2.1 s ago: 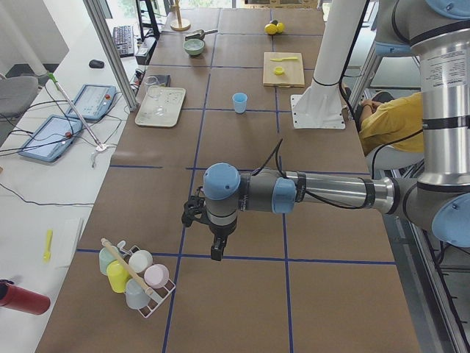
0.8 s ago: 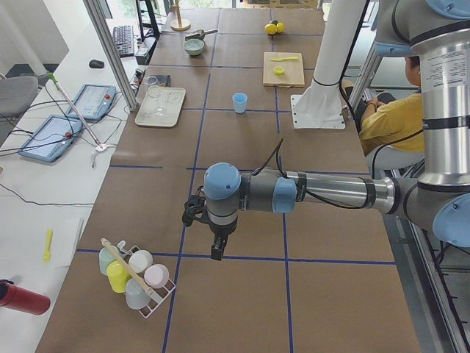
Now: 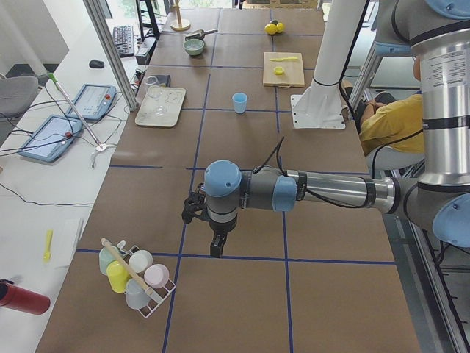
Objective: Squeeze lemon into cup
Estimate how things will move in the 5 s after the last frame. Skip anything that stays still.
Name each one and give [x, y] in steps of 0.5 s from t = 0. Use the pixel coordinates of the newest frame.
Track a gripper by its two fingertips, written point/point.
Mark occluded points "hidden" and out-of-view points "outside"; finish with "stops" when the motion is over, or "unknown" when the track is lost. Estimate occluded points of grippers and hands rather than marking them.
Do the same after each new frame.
robot's right gripper: [241, 10]/[237, 7] [245, 26]/[243, 22] [257, 47]/[255, 41] [269, 66]/[269, 59] [276, 73]/[276, 65] [278, 72]/[278, 65] [279, 73]/[278, 65] stops

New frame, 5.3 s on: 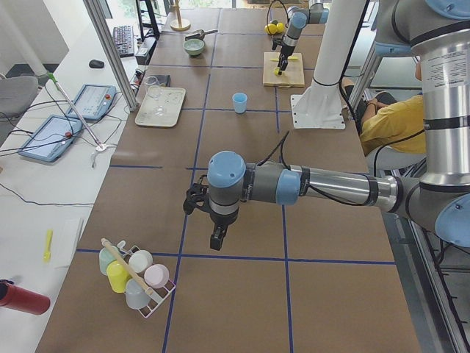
lemon slice: [278, 70] [278, 69] [277, 68] [276, 66] [270, 67] [258, 76] [245, 85] [237, 90] hidden hidden hidden
lemon slice: [278, 71] [278, 71] [278, 71] [277, 70] [273, 71] [266, 76] [259, 81] [255, 85] stops
robot's left gripper: [218, 246]/[227, 221] [218, 245]/[227, 220] [218, 245]/[227, 220] [218, 245]/[227, 220] [218, 245]/[227, 220] [218, 245]/[227, 220] [218, 245]/[227, 220] [219, 246]/[228, 221] [219, 246]/[228, 222] [218, 247]/[227, 222] [208, 238]/[219, 215]
robot's right gripper: [280, 75]/[279, 69] [279, 75]/[278, 69] [278, 72]/[277, 68] [276, 67]/[276, 65] [274, 68]/[274, 66] [263, 74]/[263, 71] [244, 84]/[245, 82] [236, 92]/[236, 90] [236, 93]/[237, 89] [235, 86]/[237, 76] [228, 63]/[227, 54]

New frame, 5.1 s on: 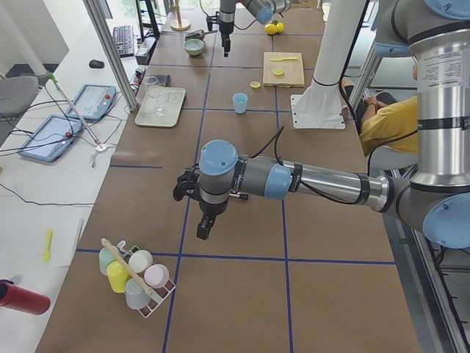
robot's left gripper: [205, 236]/[216, 212] [201, 232]/[214, 209] [201, 213]/[210, 192] [186, 178]/[201, 161] [190, 167]/[203, 150] [210, 183]/[217, 166] [214, 192]/[220, 178] [208, 187]/[216, 175] [207, 194]/[215, 181] [207, 197]/[214, 185] [207, 192]/[210, 188]
robot's right gripper: [226, 57]/[224, 48] [227, 31]/[221, 23] [240, 5]/outside outside stops

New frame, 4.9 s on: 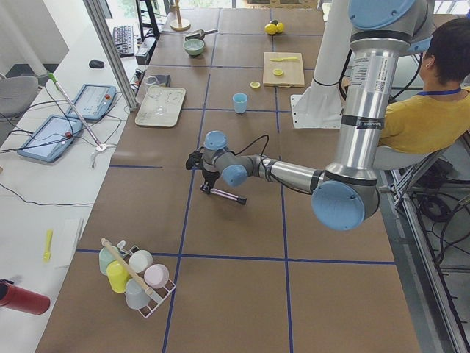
steel muddler with black tip: [224, 194] [219, 176] [215, 163] hidden hidden hidden [233, 78] [234, 81] [236, 86] [230, 80] [225, 74]
robot's left gripper: [208, 194]/[211, 189] [204, 183]/[207, 178] [196, 143]/[200, 140] [192, 101]/[196, 98] [202, 70]/[208, 68] [219, 62]/[224, 59] [225, 65]/[229, 63] [227, 68]/[232, 66] [230, 76]/[234, 74] [230, 73]/[235, 71] [220, 62]/[225, 60]

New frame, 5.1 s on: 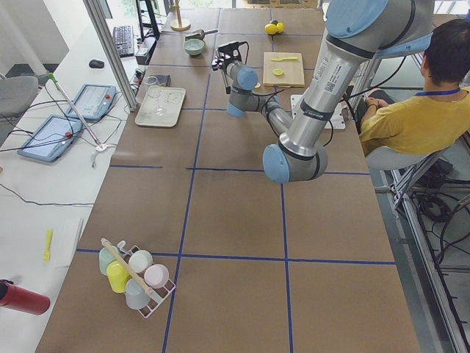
steel muddler with black tip: [223, 73] [220, 97] [220, 125] [224, 158] [223, 173] [224, 180] [228, 182] stops
robot's left gripper: [217, 60]/[222, 58] [206, 73]/[211, 71] [204, 122]/[207, 118] [207, 162]/[208, 158] [205, 180]/[205, 176] [210, 183]/[210, 179] [213, 185]/[213, 181] [209, 180]/[214, 168] [189, 182]/[202, 170] [188, 222]/[202, 204] [217, 251]/[225, 227]

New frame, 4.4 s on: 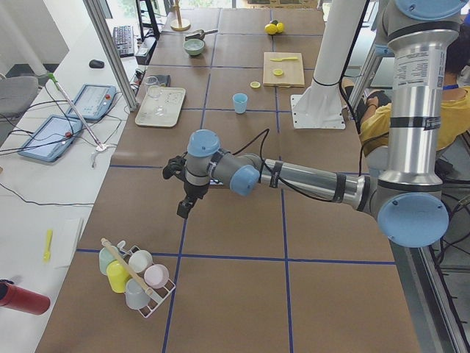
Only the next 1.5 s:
robot's left gripper: [185, 216]/[199, 199] [213, 250]/[222, 226] [228, 252]/[233, 227] [228, 252]/[232, 227]

